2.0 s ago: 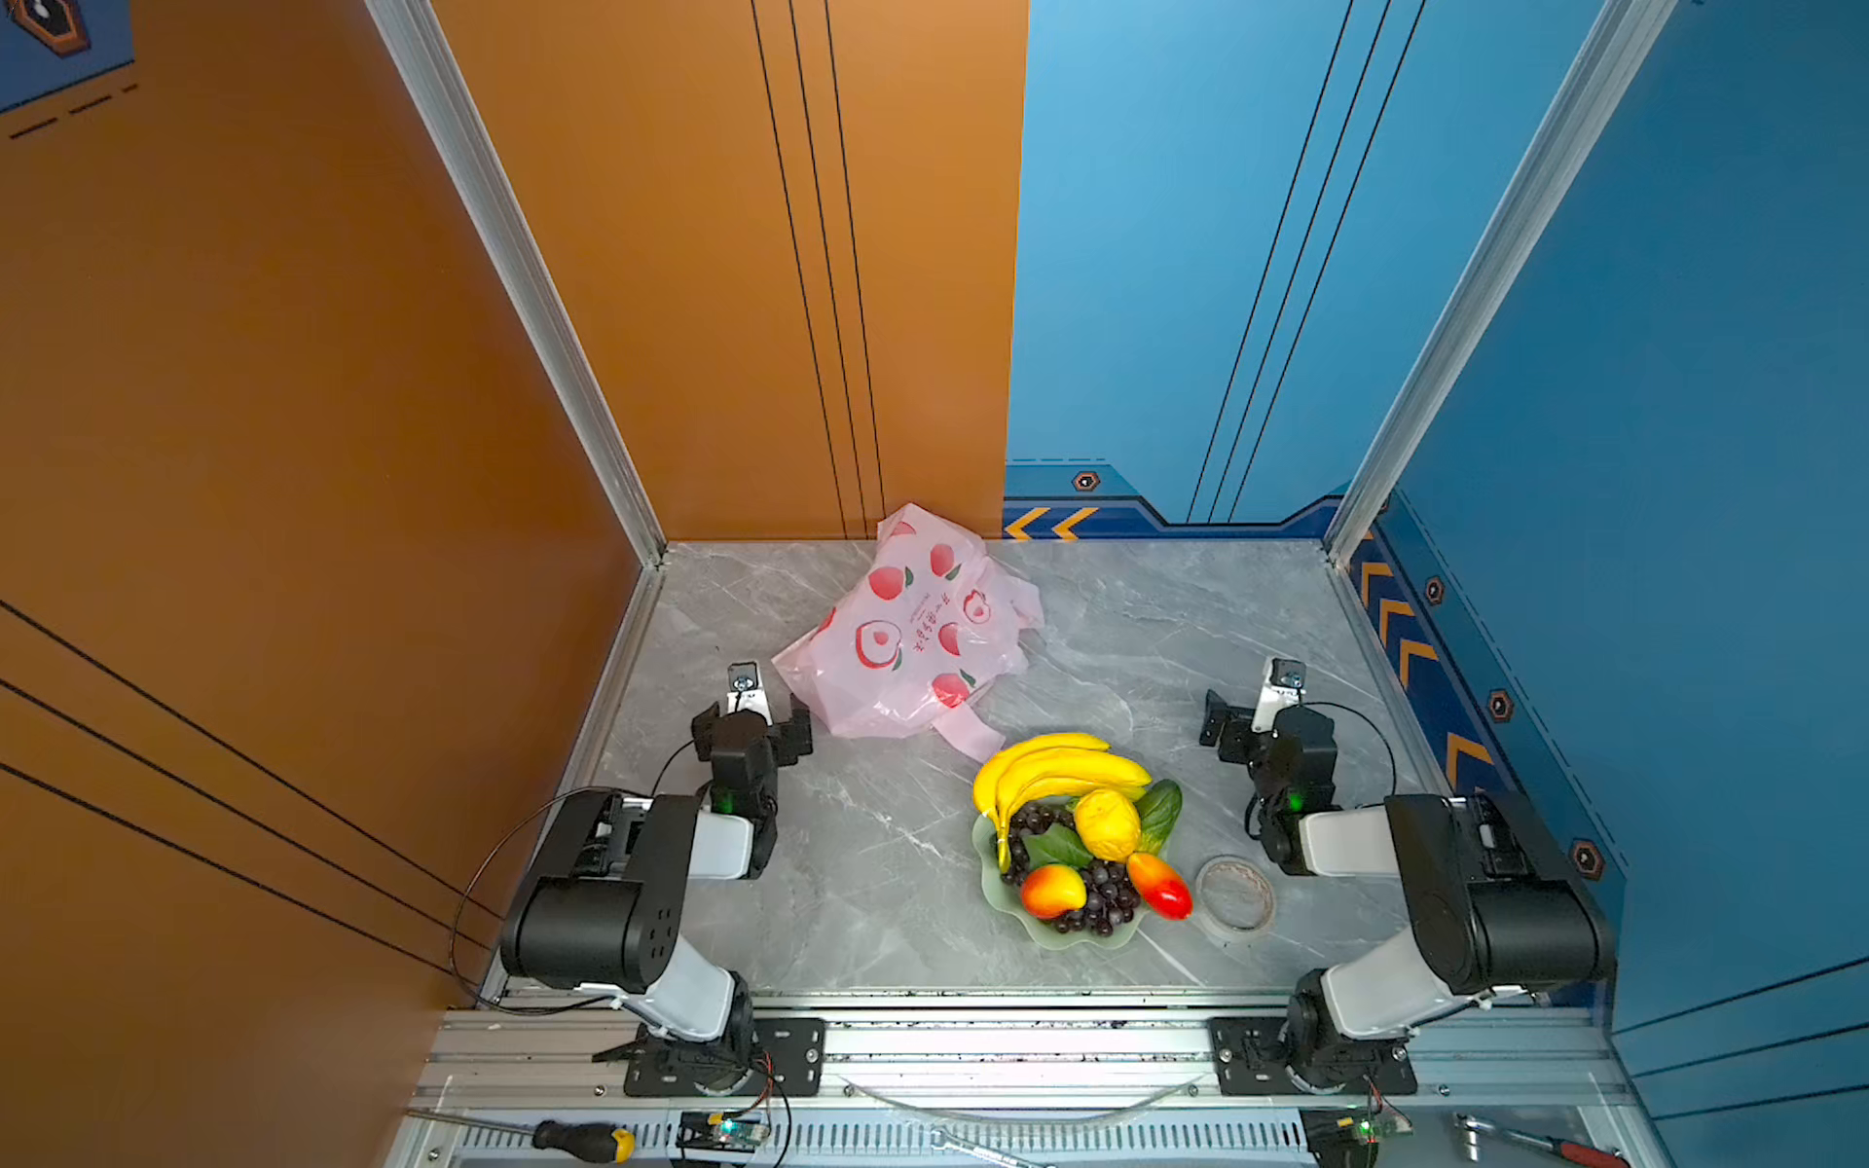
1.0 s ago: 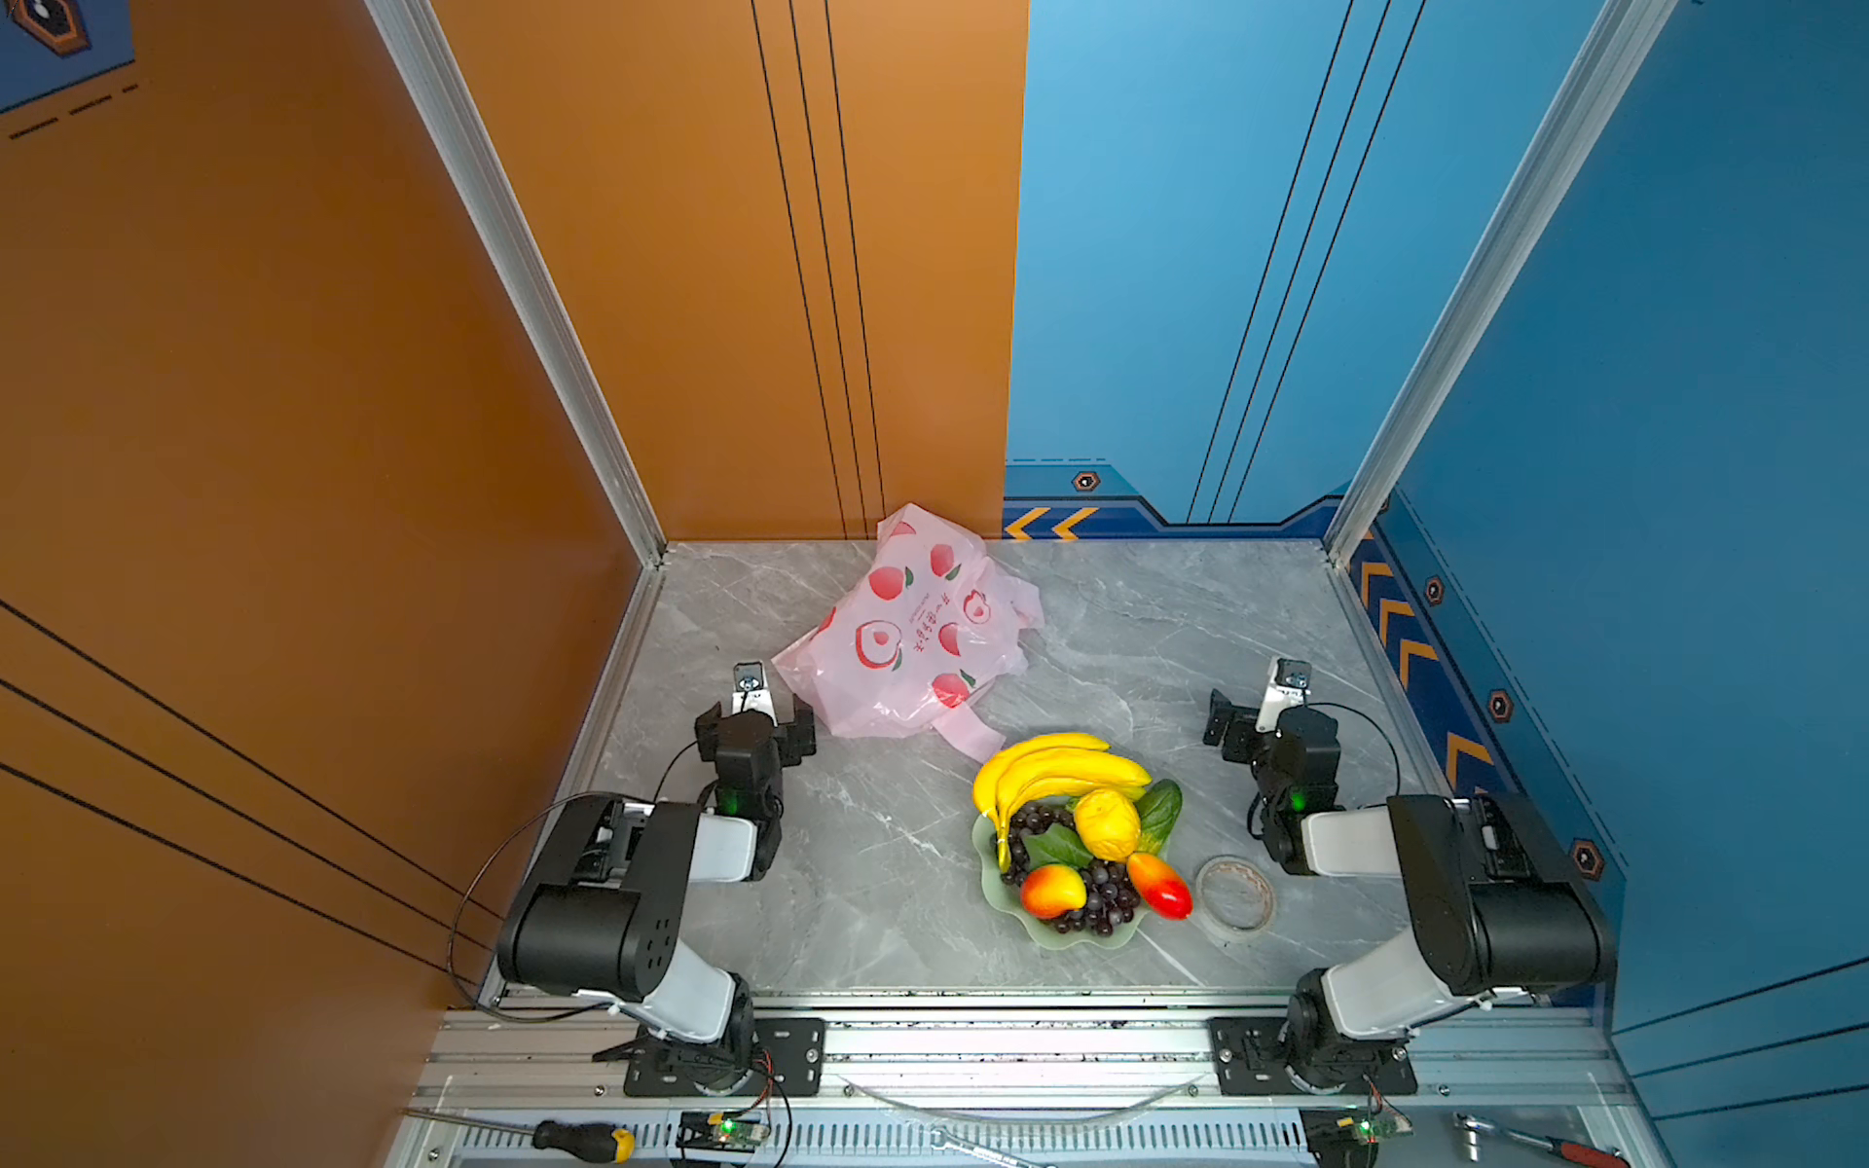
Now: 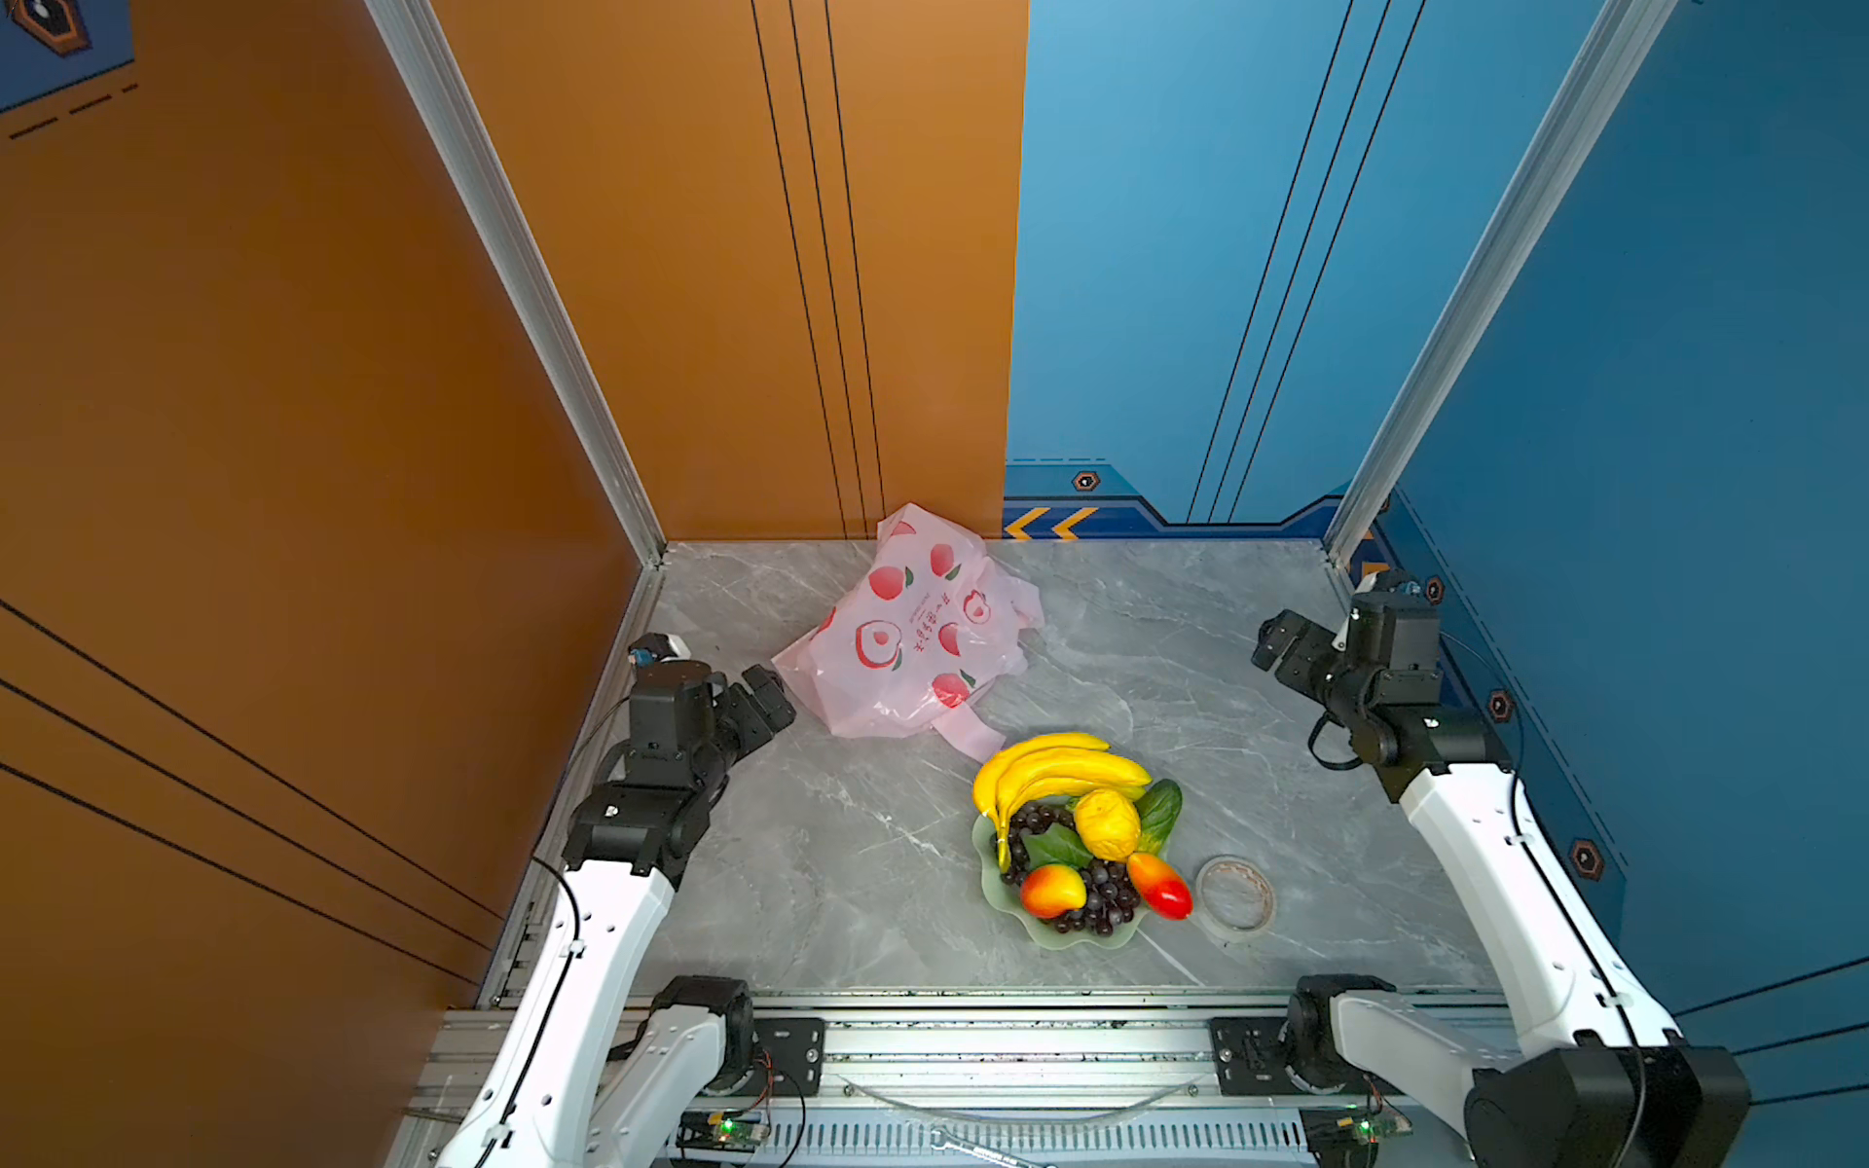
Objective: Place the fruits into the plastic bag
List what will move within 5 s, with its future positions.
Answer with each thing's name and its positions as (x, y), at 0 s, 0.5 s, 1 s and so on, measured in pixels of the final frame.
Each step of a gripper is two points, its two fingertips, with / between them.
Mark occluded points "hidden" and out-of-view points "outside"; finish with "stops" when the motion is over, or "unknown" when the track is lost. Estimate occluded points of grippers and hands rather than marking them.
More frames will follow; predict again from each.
pink plastic bag: (914, 634) (914, 634) (914, 634) (914, 634) (911, 632) (911, 634) (911, 633) (905, 628) (885, 610) (943, 578) (918, 680)
left gripper: (736, 686)/(777, 675) (842, 726)/(852, 695) (920, 733)/(913, 695) (971, 739)/(978, 698) (987, 719)/(1009, 688) (958, 722)/(988, 692) (910, 728)/(924, 687) (891, 742)/(905, 698) (894, 736)/(900, 692) (900, 715)/(894, 677) (900, 697)/(893, 666)
right gripper: (1267, 625)/(1285, 657) (1182, 617)/(1176, 647) (1134, 611)/(1117, 642) (1128, 605)/(1109, 637) (1127, 598)/(1106, 632) (1025, 636)/(1071, 677) (978, 626)/(1021, 672) (967, 602)/(1002, 631) (958, 581)/(967, 590) (917, 523)/(923, 531) (913, 588)/(919, 597)

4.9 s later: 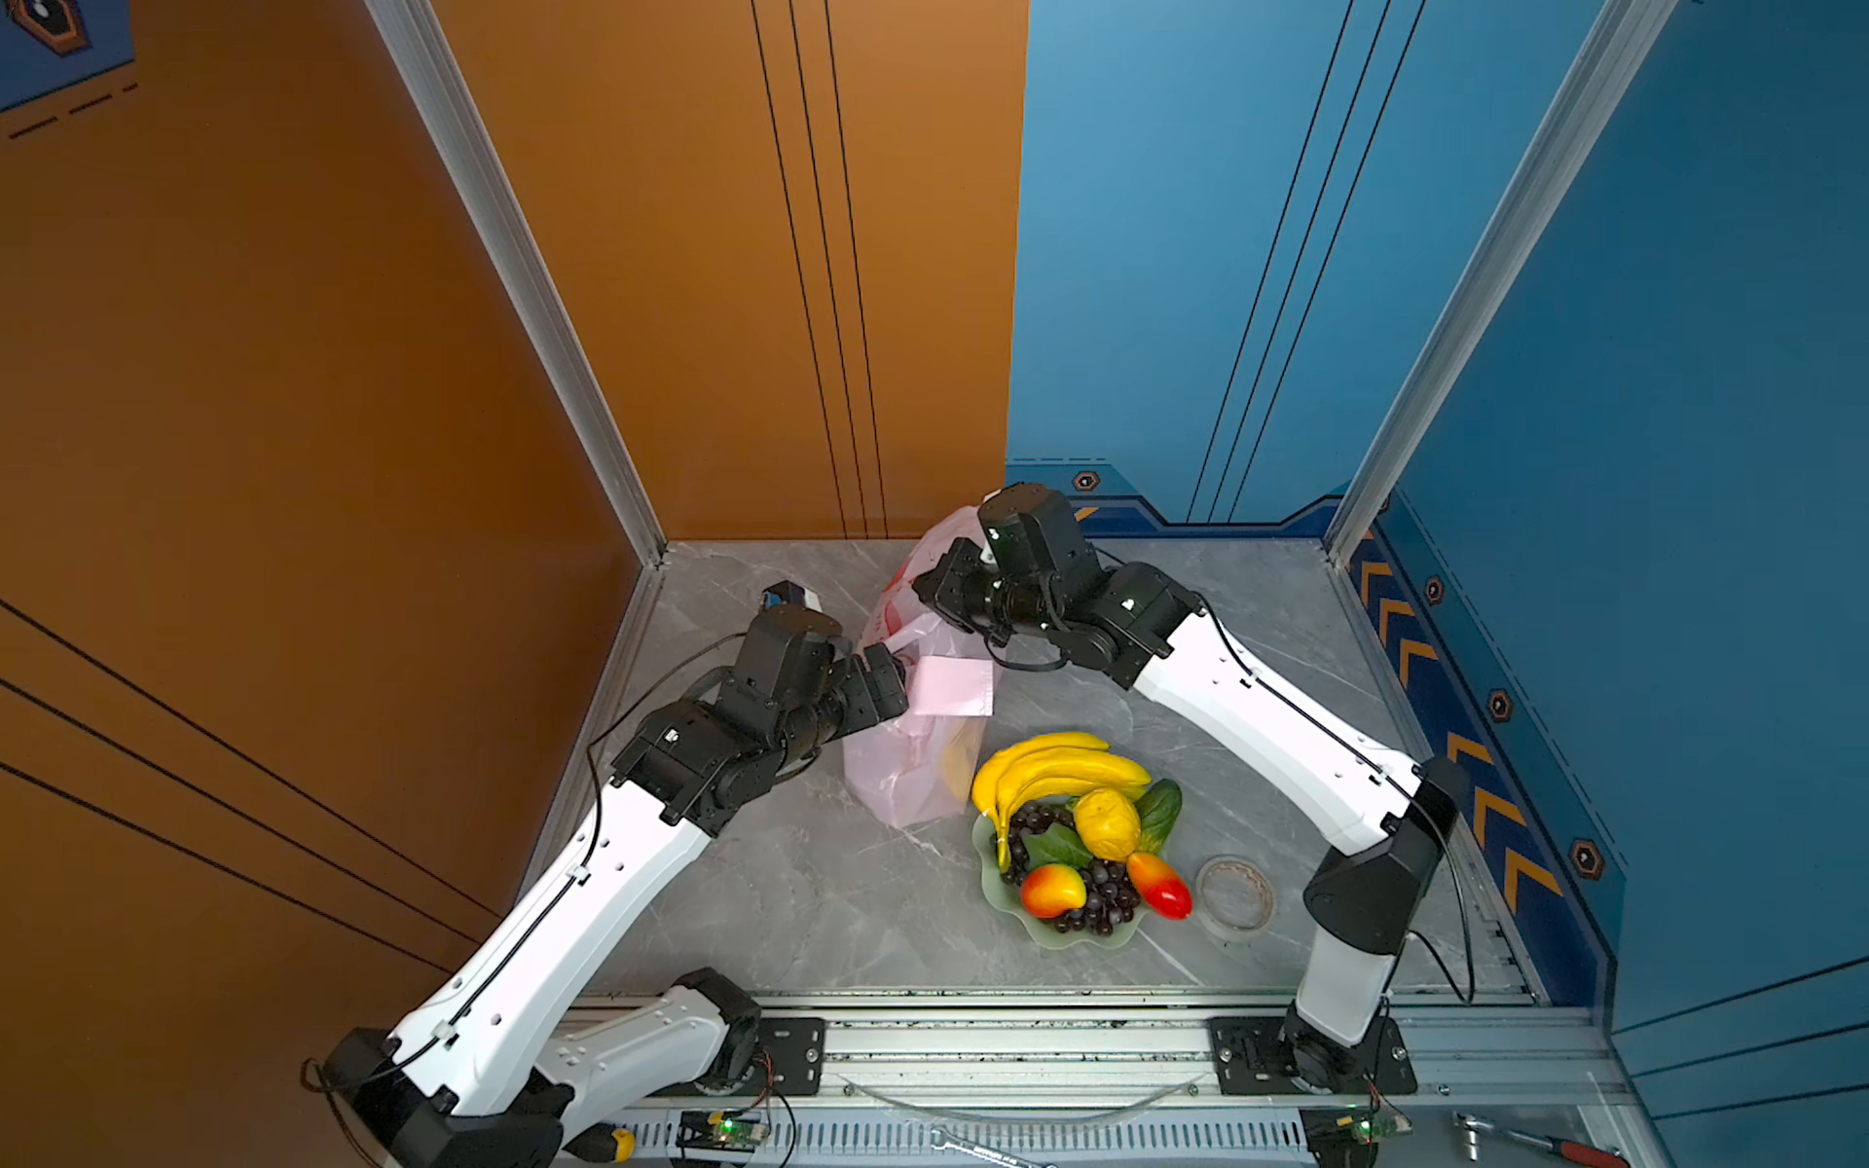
pink plastic bag: (926, 669) (896, 710) (905, 737) (905, 740) (910, 738) (925, 727) (934, 725) (934, 727) (932, 725) (904, 669) (873, 522)
left gripper: (905, 698)/(897, 663) (886, 695)/(883, 674) (858, 687)/(855, 677) (856, 686)/(853, 677) (860, 702)/(856, 688) (873, 751)/(868, 721) (906, 780)/(904, 736) (922, 755)/(926, 712) (906, 734)/(914, 712) (864, 623)/(867, 611) (841, 491)/(838, 482)
right gripper: (914, 584)/(920, 593) (911, 600)/(917, 609) (982, 642)/(982, 657) (1008, 685)/(1011, 696) (1021, 708)/(1026, 716) (1016, 693)/(1021, 702) (1000, 694)/(1006, 703) (991, 698)/(997, 707) (1001, 685)/(1007, 694) (994, 605)/(998, 614) (996, 515)/(999, 523)

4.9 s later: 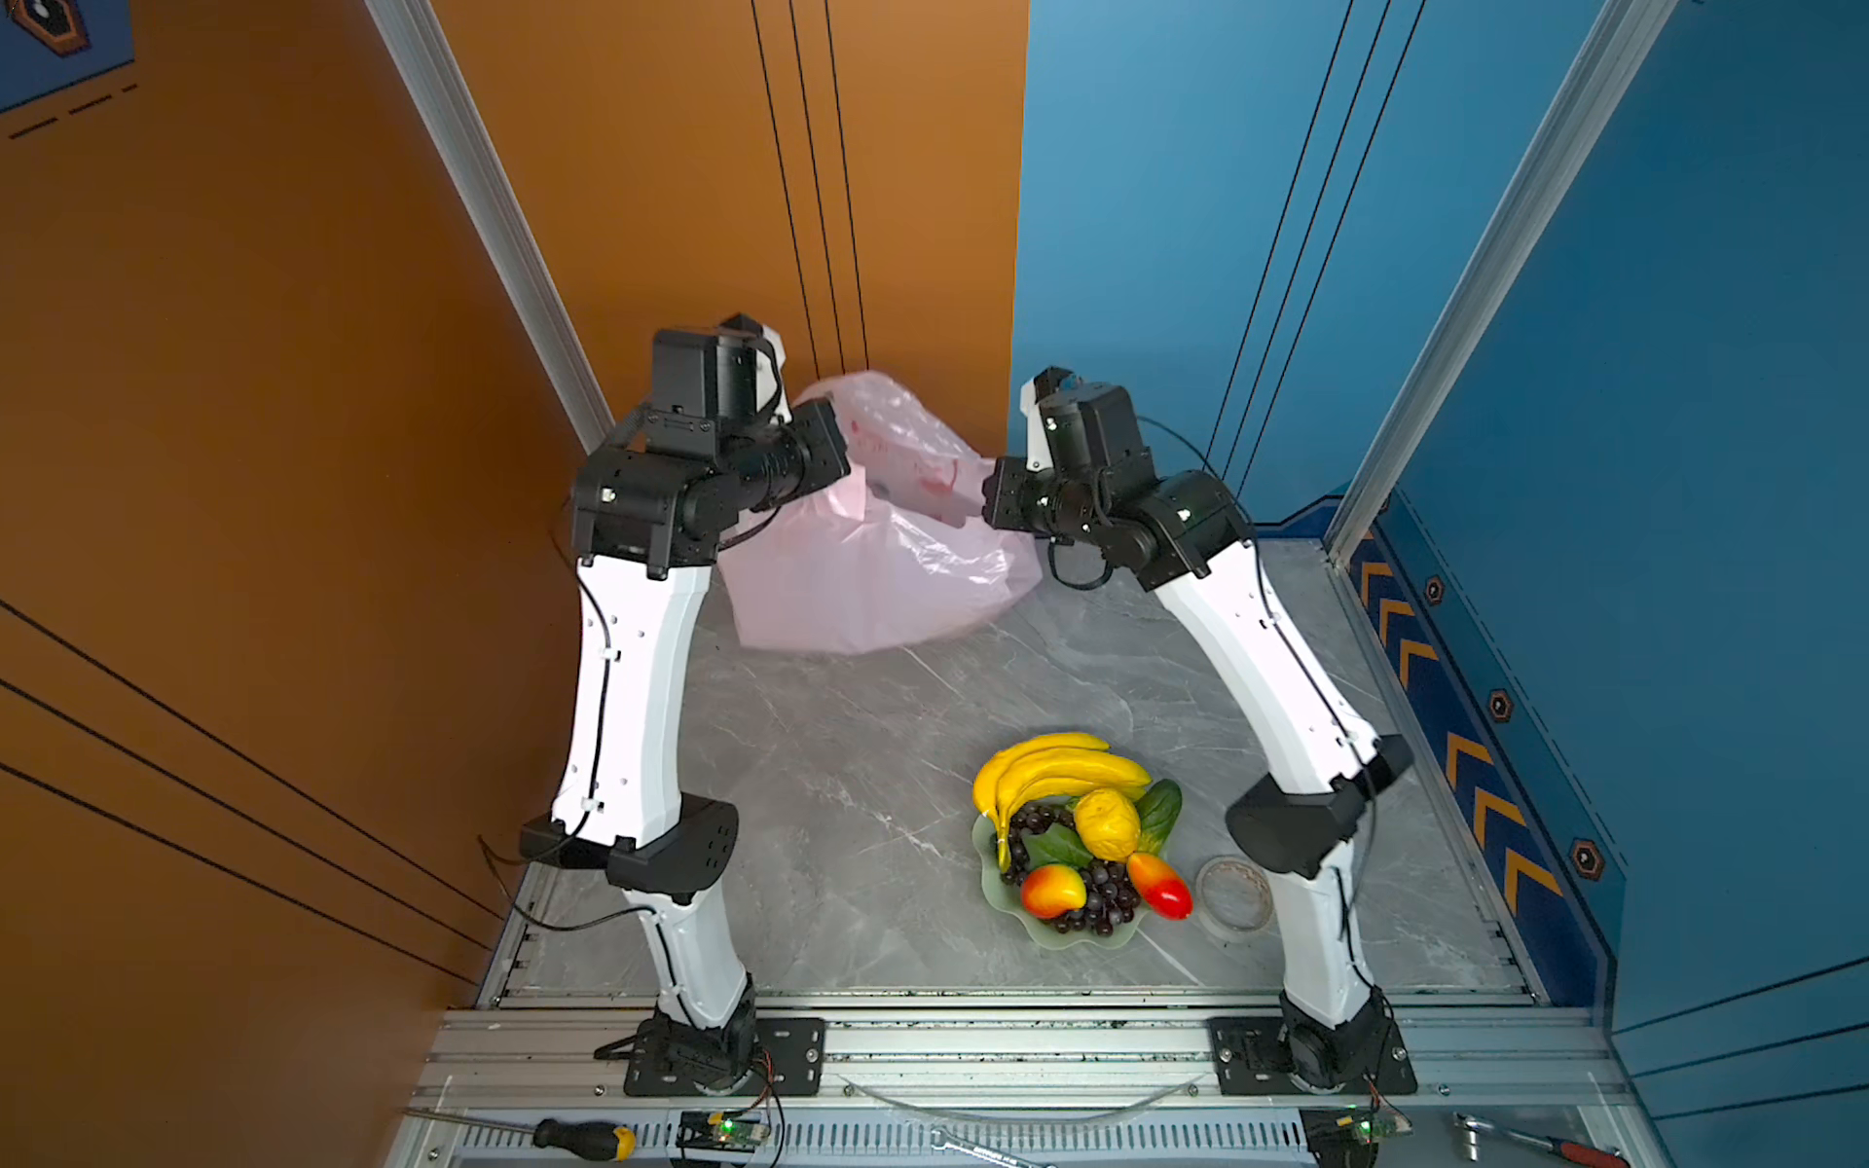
pink plastic bag: (876, 529) (850, 479) (891, 701) (879, 706) (873, 710) (887, 713) (900, 712) (893, 710) (880, 708) (873, 705) (866, 701)
left gripper: (844, 461)/(841, 453) (818, 680)/(815, 672) (823, 704)/(821, 695) (871, 752)/(879, 727) (898, 789)/(917, 752) (863, 778)/(886, 749) (842, 791)/(855, 780) (775, 784)/(784, 778) (765, 778)/(773, 771) (798, 789)/(805, 780) (831, 801)/(838, 789)
right gripper: (987, 505)/(990, 514) (1051, 575)/(1054, 584) (1019, 654)/(1022, 663) (995, 643)/(998, 651) (977, 635)/(979, 644) (981, 639)/(984, 648) (995, 620)/(998, 629) (1019, 607)/(1022, 616) (1030, 620)/(1033, 629) (1033, 642)/(1036, 651) (1036, 664)/(1039, 673)

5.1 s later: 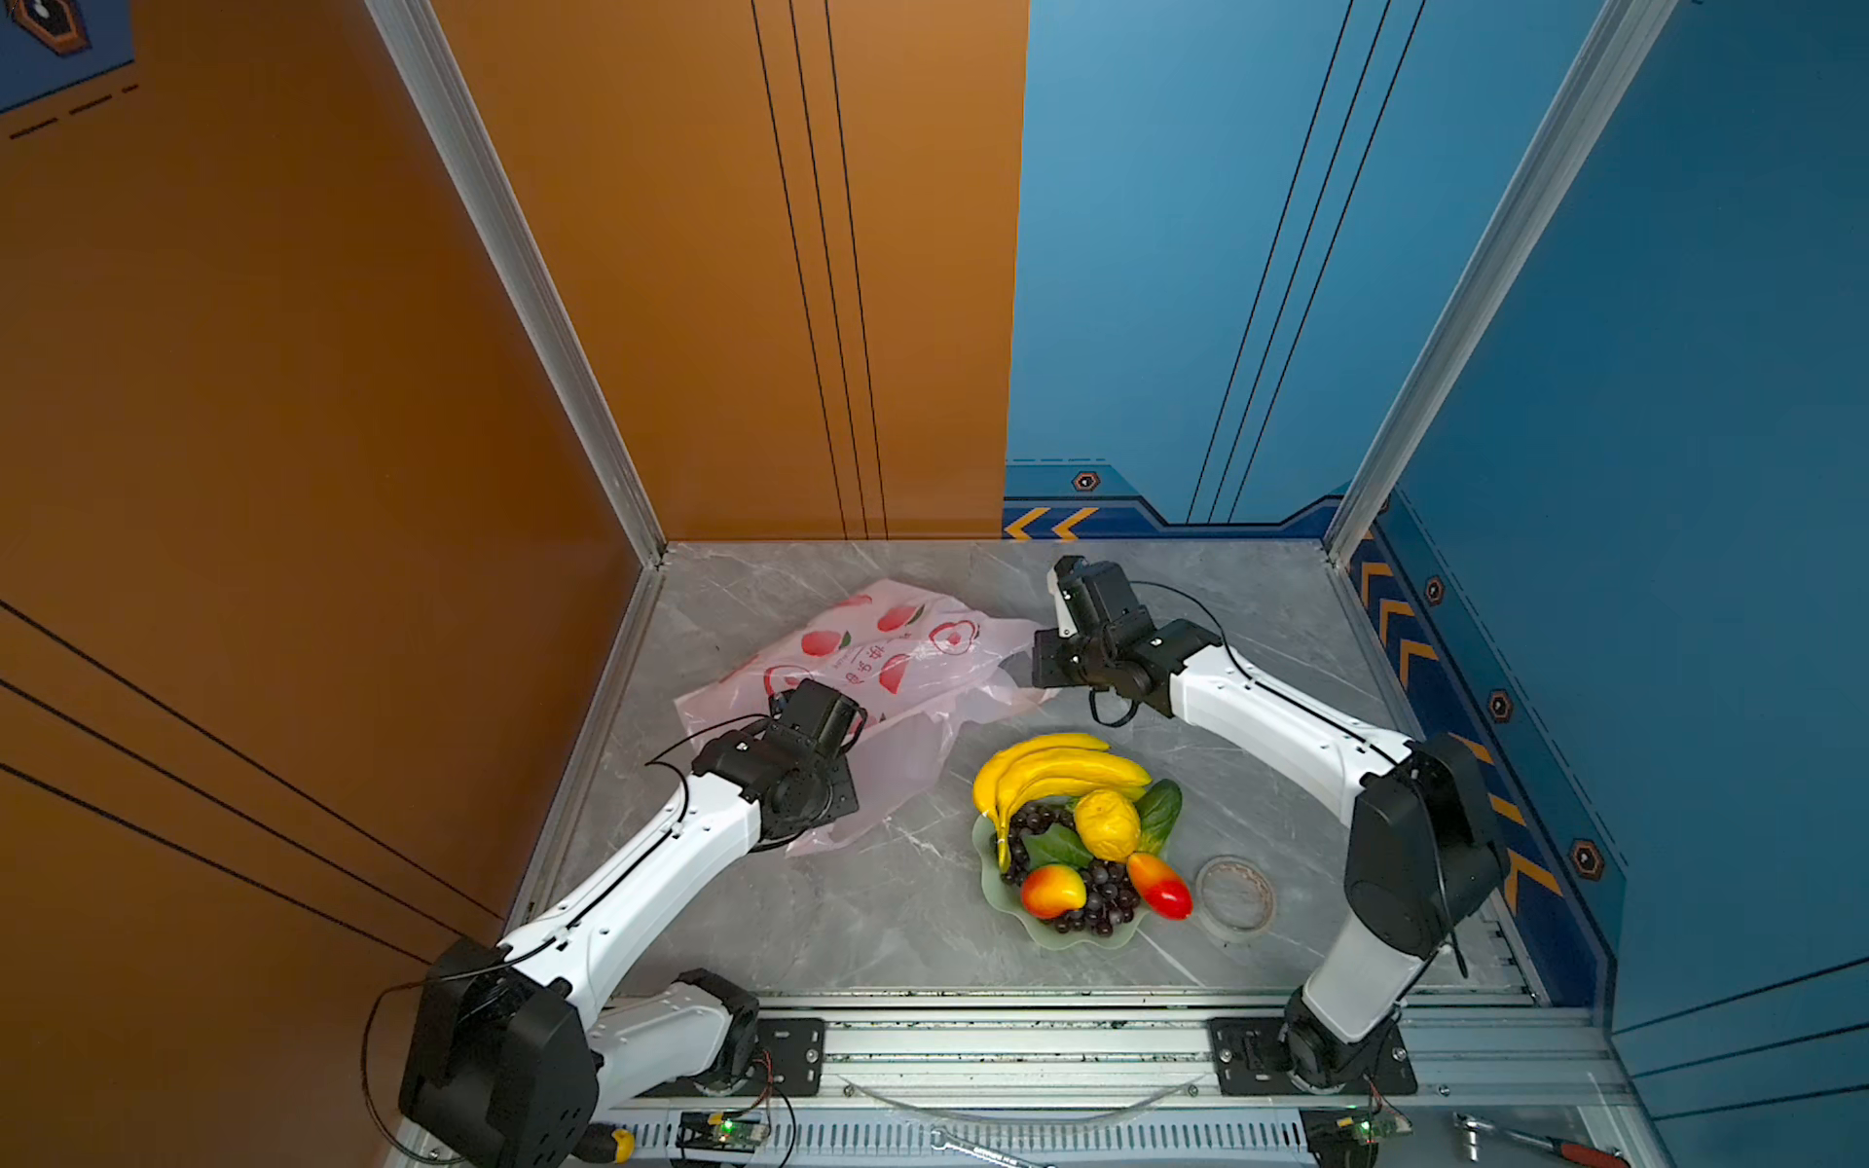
pink plastic bag: (864, 701) (874, 702) (884, 703) (888, 711) (889, 722) (891, 734) (873, 732) (871, 732) (876, 728) (876, 729) (897, 733)
left gripper: (838, 803)/(844, 791) (850, 797)/(850, 777) (863, 791)/(856, 762) (877, 794)/(870, 760) (894, 803)/(889, 766) (911, 813)/(907, 773) (926, 819)/(934, 791) (925, 827)/(940, 811) (897, 843)/(907, 833) (853, 844)/(862, 836) (830, 802)/(837, 794)
right gripper: (1037, 669)/(1040, 677) (1029, 669)/(1032, 677) (1022, 669)/(1025, 677) (1016, 671)/(1019, 680) (1011, 675)/(1014, 684) (1006, 680)/(1009, 688) (995, 669)/(998, 677) (997, 663)/(999, 672) (1010, 656)/(1013, 665) (1018, 654)/(1021, 663) (1027, 637)/(1030, 646)

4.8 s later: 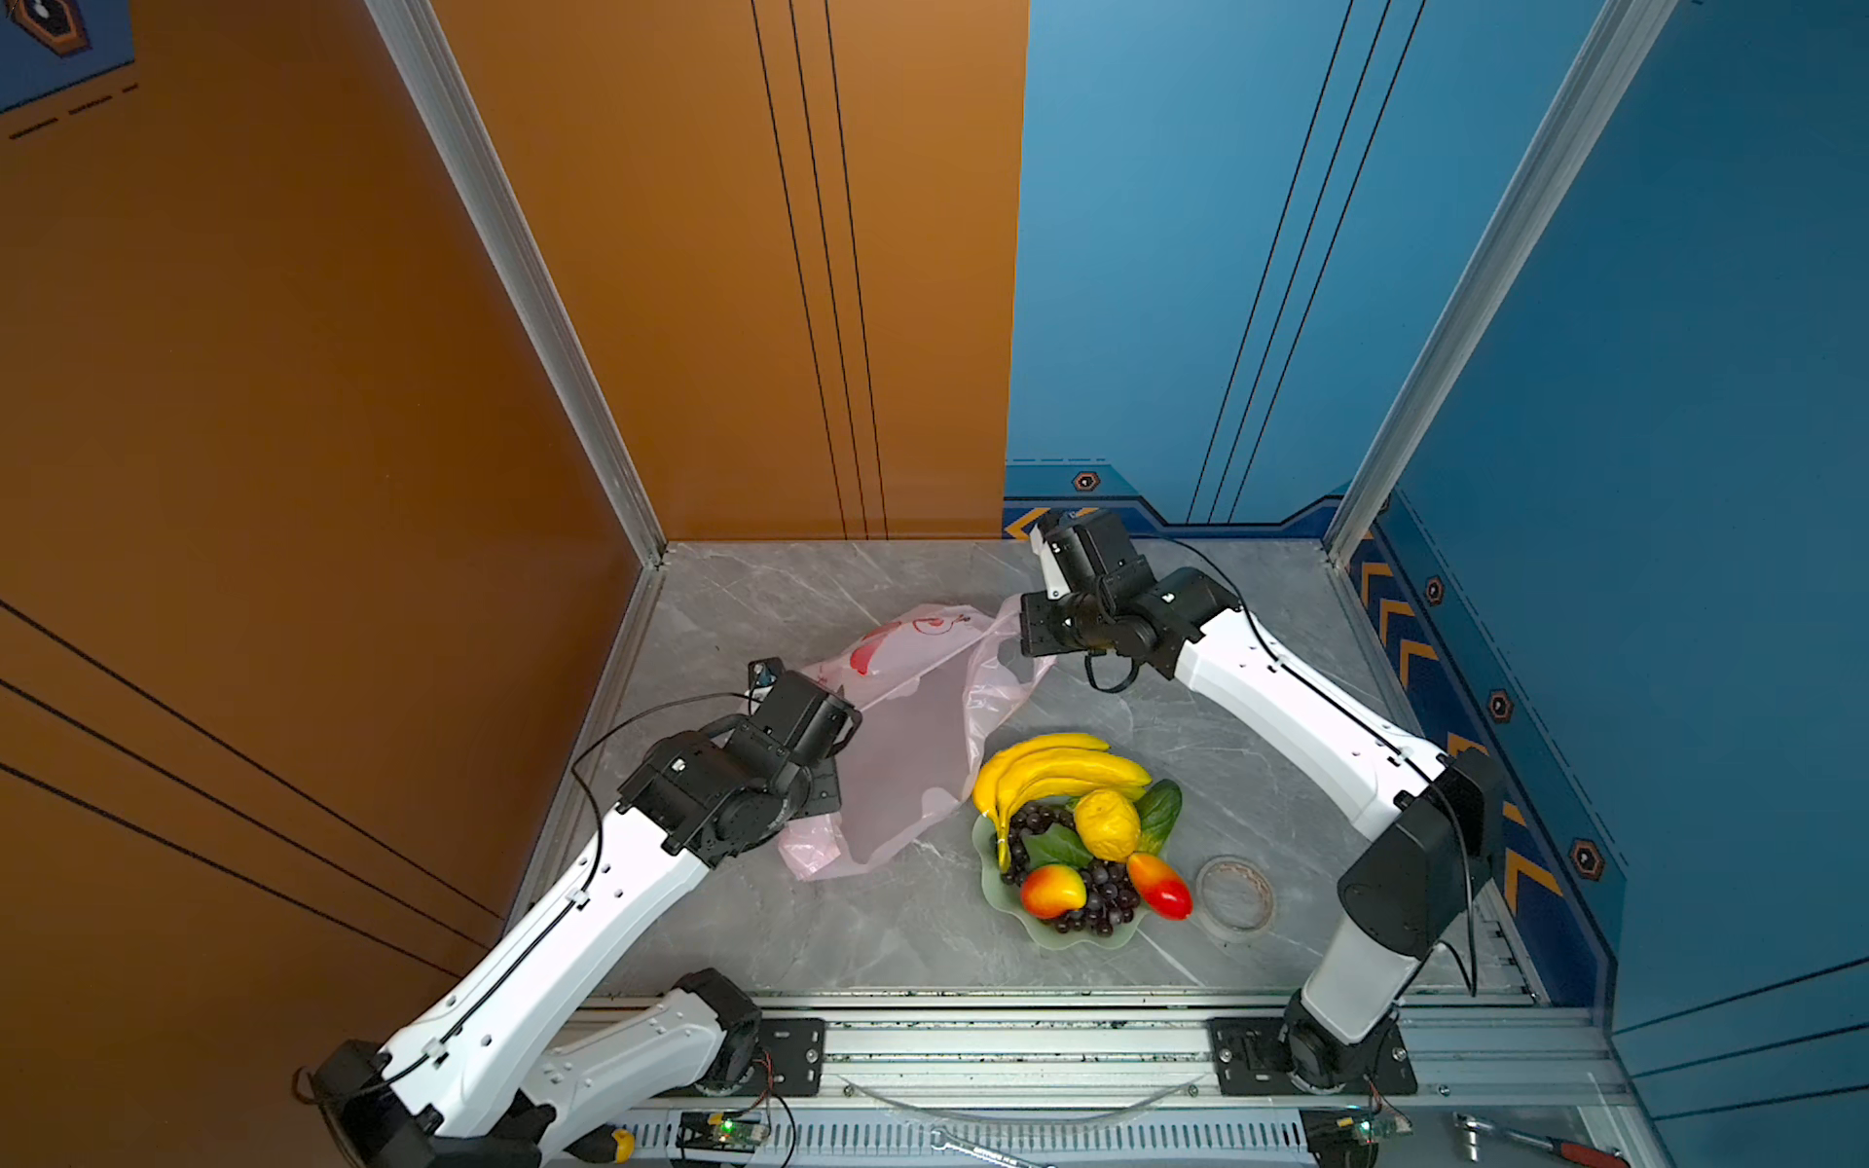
yellow lemon: (1107, 823) (1107, 823) (1107, 823) (1107, 823) (1107, 823) (1108, 825) (1109, 827) (1106, 814) (1067, 773) (952, 745) (910, 730)
left gripper: (821, 803)/(829, 794) (844, 802)/(850, 793) (867, 800)/(870, 791) (876, 794)/(879, 785) (880, 794)/(883, 785) (882, 794)/(885, 785) (882, 794)/(884, 785) (880, 794)/(883, 785) (879, 792)/(882, 784) (872, 787)/(875, 778) (877, 776)/(878, 767)
right gripper: (1025, 634)/(1028, 642) (1031, 642)/(1034, 651) (1037, 651)/(1040, 660) (1082, 644)/(1087, 683) (1095, 752)/(1131, 784) (1067, 816)/(1143, 821) (1075, 821)/(1144, 824) (1077, 808)/(1139, 815) (1050, 757)/(1091, 778) (943, 719)/(982, 748) (908, 699)/(944, 733)

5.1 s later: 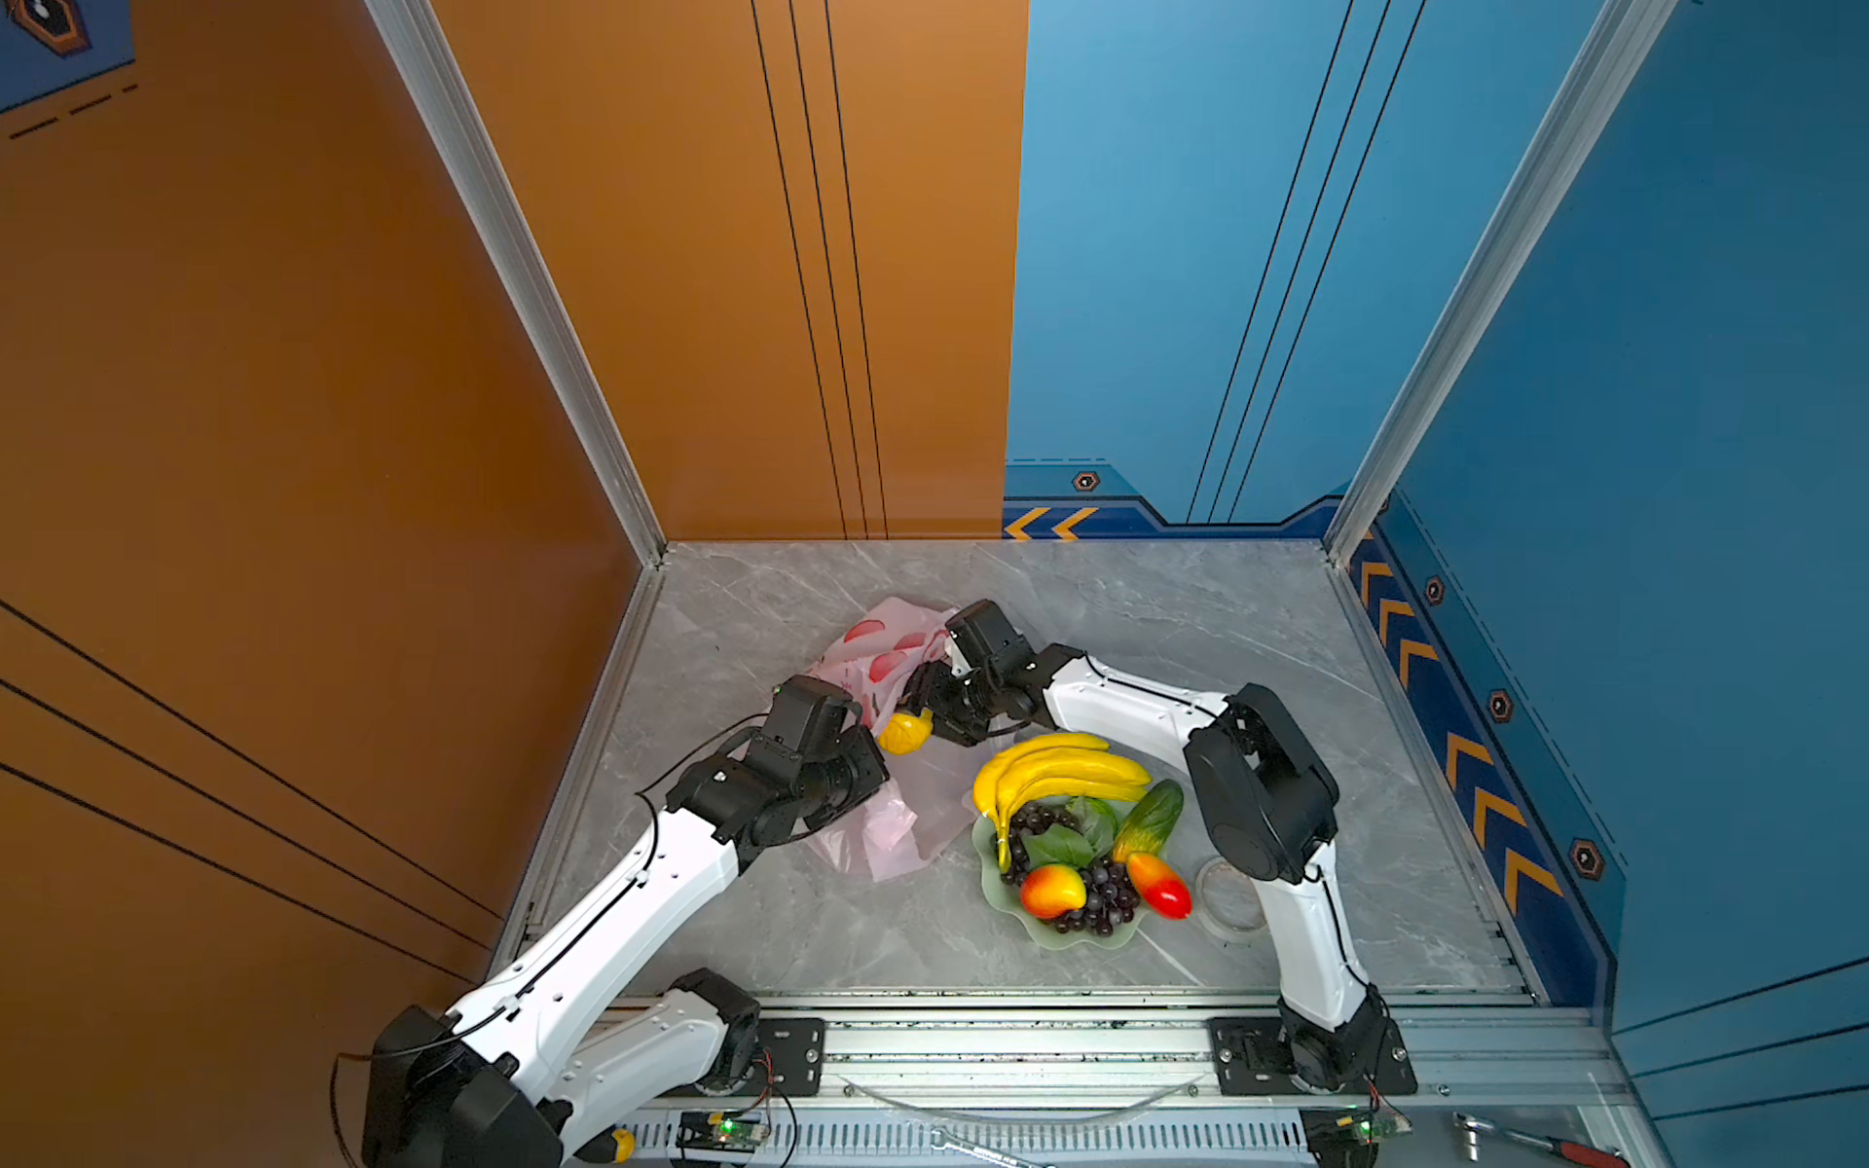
right gripper: (905, 695)/(940, 730) (897, 675)/(940, 721) (937, 701)/(972, 724) (993, 721)/(1031, 748) (1050, 748)/(1064, 781) (1107, 774)/(1098, 815) (1089, 762)/(1078, 815) (1072, 750)/(1063, 803) (1060, 748)/(1054, 797) stops

